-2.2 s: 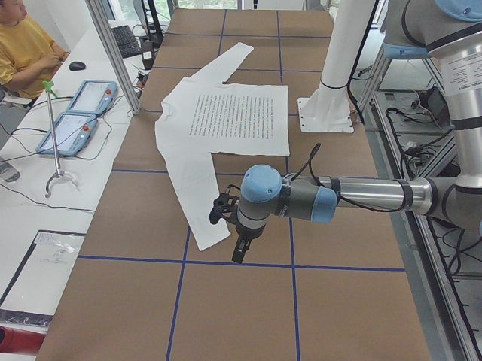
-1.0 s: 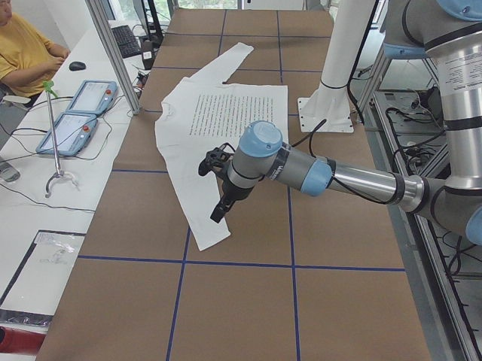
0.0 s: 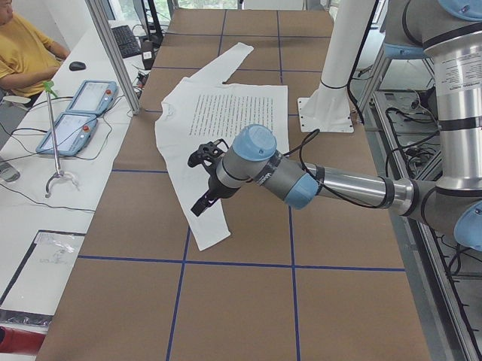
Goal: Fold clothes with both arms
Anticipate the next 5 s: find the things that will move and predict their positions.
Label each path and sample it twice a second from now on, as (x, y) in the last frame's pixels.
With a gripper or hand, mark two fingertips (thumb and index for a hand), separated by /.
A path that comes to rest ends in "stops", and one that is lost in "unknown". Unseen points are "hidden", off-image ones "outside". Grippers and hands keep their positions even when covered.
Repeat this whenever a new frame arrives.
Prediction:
hand on the left: (58, 67)/(59, 71) (57, 67)/(59, 71) (57, 67)/(59, 70) (57, 66)/(59, 70) (51, 73)/(54, 77) (37, 88)/(41, 92) (32, 92)/(37, 97) (53, 66)/(57, 70) (66, 50)/(70, 53) stops
robot's left gripper: (197, 214)/(217, 196) (199, 219)/(219, 201) (199, 220)/(219, 202) (200, 221)/(219, 203) (200, 223)/(219, 204) (202, 224)/(221, 206) (203, 225)/(222, 206) (203, 225)/(222, 207) (203, 226)/(222, 207) (206, 228)/(224, 209) (207, 229)/(225, 210)
robot's right gripper: (240, 5)/outside (236, 24)/(236, 18) (235, 41)/(235, 35) (237, 44)/(237, 39) (239, 48)/(239, 43) (240, 48)/(240, 44) (240, 46)/(240, 46) (236, 40)/(236, 40) (223, 32)/(223, 32) (208, 41)/(208, 41) (196, 72)/(196, 71)

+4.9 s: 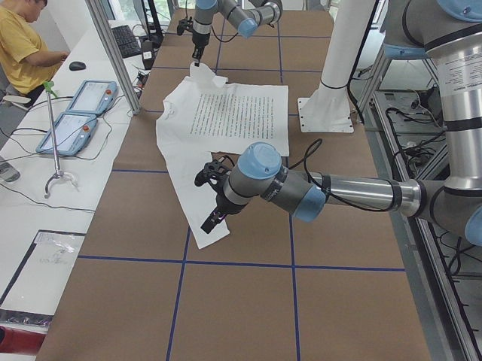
hand on the left: (64, 53)/(69, 55) (65, 52)/(69, 54) (66, 50)/(70, 53) (66, 47)/(70, 50) (64, 42)/(69, 46) (63, 38)/(68, 41) (61, 44)/(65, 48) (58, 54)/(62, 58) (56, 63)/(59, 67) (52, 66)/(55, 70) (47, 67)/(50, 71)
hand on the right: (64, 53)/(69, 53) (64, 52)/(69, 53) (65, 51)/(69, 53) (64, 47)/(68, 50) (61, 42)/(66, 44) (59, 36)/(65, 38) (58, 42)/(62, 44) (58, 49)/(59, 53) (57, 57)/(56, 62) (53, 59)/(51, 64) (47, 59)/(45, 64)
robot's left gripper: (206, 229)/(225, 210) (208, 231)/(226, 211) (209, 232)/(227, 212) (208, 233)/(226, 213) (197, 218)/(217, 200) (205, 210)/(224, 192) (208, 225)/(225, 208) (208, 228)/(225, 214) (211, 233)/(228, 220) (213, 237)/(230, 225) (217, 238)/(229, 229)
robot's right gripper: (197, 65)/(197, 65) (195, 100)/(195, 100) (192, 112)/(195, 108) (183, 105)/(192, 96) (176, 72)/(181, 63) (190, 41)/(191, 34) (211, 23)/(209, 17) (225, 17)/(223, 11) (228, 17)/(227, 11) stops

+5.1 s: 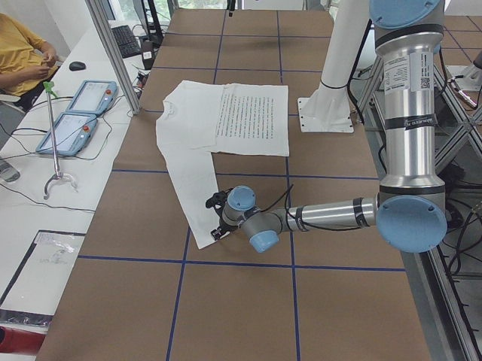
white long-sleeve printed shirt: (212, 135) (213, 132) (213, 130) (214, 127) (217, 122) (220, 119) stops
hand on the left: (47, 67)/(50, 71) (41, 64)/(44, 68) (35, 61)/(39, 66) (29, 60)/(33, 65) (24, 63)/(28, 67) (20, 65)/(24, 69) stops
hand on the right: (46, 59)/(44, 64) (42, 59)/(41, 66) (38, 60)/(37, 67) (34, 61)/(34, 69) (29, 62)/(29, 69) (26, 62)/(26, 70) stops
robot's left gripper: (217, 238)/(229, 229) (222, 232)/(224, 231) (214, 219)/(214, 219) (185, 172)/(185, 172) (167, 110)/(167, 110) (180, 70)/(180, 69) (206, 73)/(206, 73) (224, 75)/(224, 73) (227, 79)/(232, 68) (213, 91)/(222, 79) (210, 104)/(221, 94)
robot's right gripper: (230, 18)/(228, 11) (230, 18)/(228, 11) (230, 18)/(228, 11) (230, 18)/(228, 12) (231, 18)/(229, 12) (231, 18)/(229, 11) (231, 18)/(229, 11) (231, 18)/(230, 11) (228, 17)/(226, 11) (217, 29)/(215, 23) (213, 60)/(213, 51)

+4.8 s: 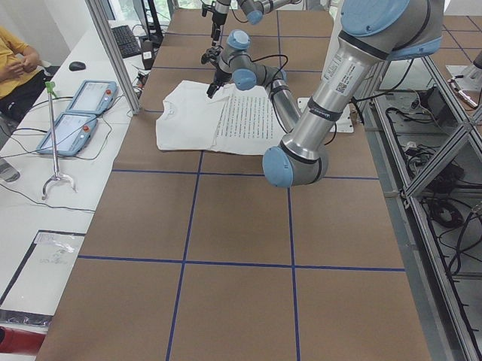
robot's left gripper: (210, 98)/(221, 87) (207, 112)/(220, 101) (207, 115)/(220, 104) (208, 116)/(220, 105) (208, 117)/(220, 106) (208, 117)/(221, 105) (208, 116)/(221, 105) (212, 113)/(223, 101) (235, 118)/(242, 103) (264, 133)/(267, 117) (278, 147)/(279, 133)
robot's right gripper: (213, 48)/(212, 40) (215, 74)/(215, 63) (219, 96)/(217, 84) (224, 103)/(221, 90) (223, 101)/(220, 88) (221, 95)/(218, 82) (217, 79)/(214, 66) (226, 68)/(224, 56) (248, 65)/(248, 58) (266, 69)/(266, 62) (269, 70)/(269, 62)

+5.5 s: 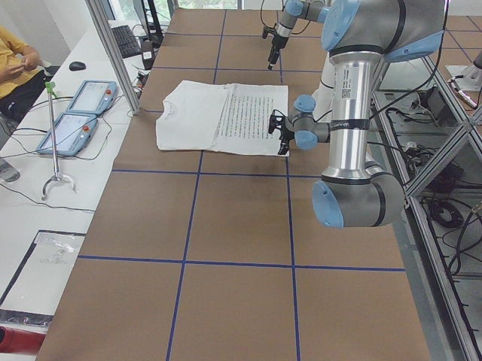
robot's left gripper: (279, 154)/(280, 140) (282, 155)/(283, 142) (284, 155)/(285, 144) (285, 155)/(286, 145) (285, 152)/(285, 149) (285, 143)/(285, 142) (284, 138)/(284, 138) stops
robot's right gripper: (269, 70)/(269, 63) (269, 71)/(269, 63) (269, 71)/(269, 64) (270, 72)/(269, 64) (270, 73)/(270, 66) (274, 76)/(275, 69) (280, 80)/(282, 74) (283, 86)/(284, 80) (283, 89)/(285, 83) stops

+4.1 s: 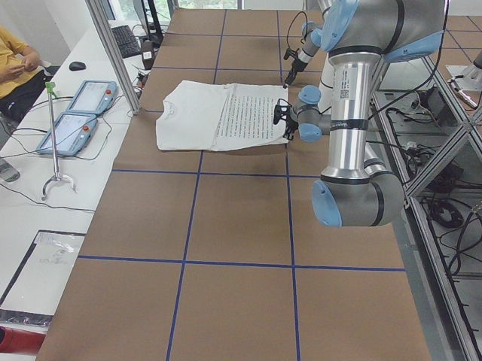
robot's left gripper: (284, 137)/(284, 136) (284, 137)/(284, 136) (284, 136)/(284, 136) (284, 136)/(284, 135) (287, 128)/(287, 127) (296, 103)/(296, 103) (279, 91)/(279, 90) (238, 93)/(238, 93) (205, 102)/(205, 102) (182, 128)/(182, 128) (184, 143)/(184, 142)
robot's right gripper: (284, 89)/(285, 83) (284, 90)/(285, 85) (284, 89)/(285, 85) (284, 88)/(285, 87) (282, 79)/(282, 79) (285, 50)/(285, 50) (273, 39)/(273, 39) (247, 37)/(247, 36) (220, 43)/(221, 43) (202, 62)/(202, 61) (196, 76)/(197, 76)

